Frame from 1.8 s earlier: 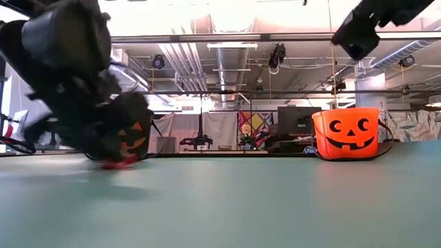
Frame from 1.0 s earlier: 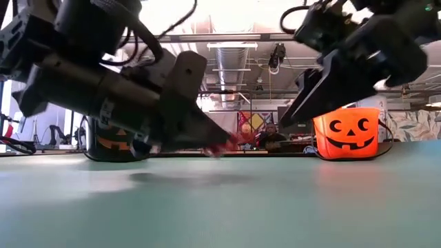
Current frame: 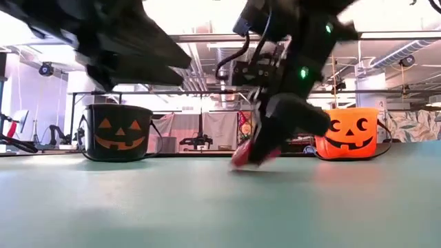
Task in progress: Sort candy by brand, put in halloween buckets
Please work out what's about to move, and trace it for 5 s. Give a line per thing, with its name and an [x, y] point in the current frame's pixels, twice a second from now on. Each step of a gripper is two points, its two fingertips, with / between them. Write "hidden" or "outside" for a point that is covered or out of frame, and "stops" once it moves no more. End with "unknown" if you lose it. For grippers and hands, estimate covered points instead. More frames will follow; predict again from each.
red candy packet: [254, 153] [329, 79] hidden hidden hidden hidden hidden hidden hidden hidden hidden
red candy packet: hidden hidden hidden hidden hidden hidden hidden [82, 177] [108, 174] [155, 173] [217, 172]
red candy packet: hidden hidden hidden hidden hidden hidden hidden [52, 181] [106, 182] [166, 184] [231, 189]
robot's left gripper: [183, 79]/[190, 64] [161, 121]/[165, 112] [154, 129]/[156, 117] outside outside outside [26, 196]/outside [23, 126]/outside outside [171, 115]/[167, 113] [149, 118]/[146, 113]
robot's right gripper: [249, 158]/[248, 157] [318, 77]/[318, 76] [337, 107]/[339, 102] [316, 69]/[323, 62] [295, 37]/[301, 37] [274, 61]/[279, 58] [275, 62]/[280, 60] [284, 61]/[287, 61] [289, 62]/[290, 64] [282, 71]/[274, 79] [318, 129]/[300, 131]

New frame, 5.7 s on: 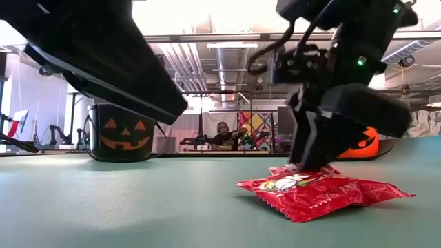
red candy packet: [303, 171] [306, 166] [309, 160] [307, 163] [303, 168] [305, 149] [308, 123] [311, 98] hidden hidden hidden
robot's left gripper: [173, 118]/[180, 108] [177, 113]/[186, 102] [187, 142]/[202, 139] [186, 151]/[201, 150] [187, 150]/[202, 150] [189, 148]/[205, 146] [191, 148]/[207, 146] [193, 144]/[210, 141] [211, 121]/[235, 109] [208, 125]/[231, 108] [222, 121]/[247, 113]
robot's right gripper: [304, 172]/[295, 161] [313, 193]/[305, 184] [318, 197]/[315, 194] [307, 107]/[307, 107] [314, 117]/[303, 119] [310, 199]/[292, 188] [305, 201]/[302, 199] [316, 96]/[316, 94] [342, 94]/[343, 92] [340, 110]/[347, 103] [320, 79]/[319, 87]

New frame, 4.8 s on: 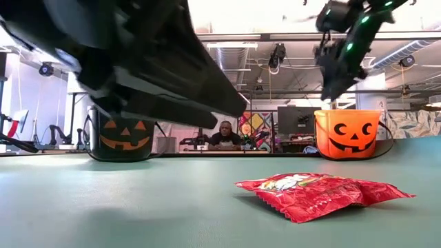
red candy packet: [321, 195] [332, 189] [333, 183] [318, 176] [303, 169] hidden hidden hidden hidden hidden hidden
robot's left gripper: [215, 121]/[239, 107] [246, 181]/[273, 182] [284, 169]/[315, 173] [275, 73]/[301, 66] [219, 48]/[240, 33] [179, 97]/[196, 94] [182, 109]/[193, 104] [162, 72]/[164, 57] [181, 29]/[189, 13] [172, 28]/[176, 21] [110, 43]/[107, 40]
robot's right gripper: [324, 96]/[332, 94] [366, 67]/[345, 84] [384, 105]/[350, 114] [309, 162]/[307, 155] [314, 213]/[314, 208] [302, 110]/[302, 109] [341, 91]/[342, 90] [333, 105]/[339, 101] [334, 118]/[344, 114] [336, 100]/[345, 98] [312, 55]/[318, 60]

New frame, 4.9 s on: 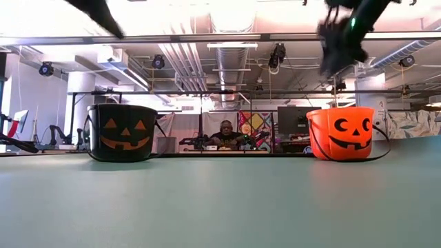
robot's left gripper: [127, 34]/[126, 33] [100, 78]/[102, 71] [123, 93]/[121, 78] [123, 50]/[119, 37] [155, 15]/outside [140, 28]/[140, 27] [114, 37]/[114, 37] [112, 51]/[112, 51] [115, 65]/[114, 64] stops
robot's right gripper: [324, 75]/[331, 76] outside [249, 28]/[246, 35] [239, 17]/[239, 19] [266, 15]/[265, 17] [330, 27]/[328, 29] [355, 50]/[352, 53] [352, 81]/[349, 82] [352, 90]/[349, 91] stops

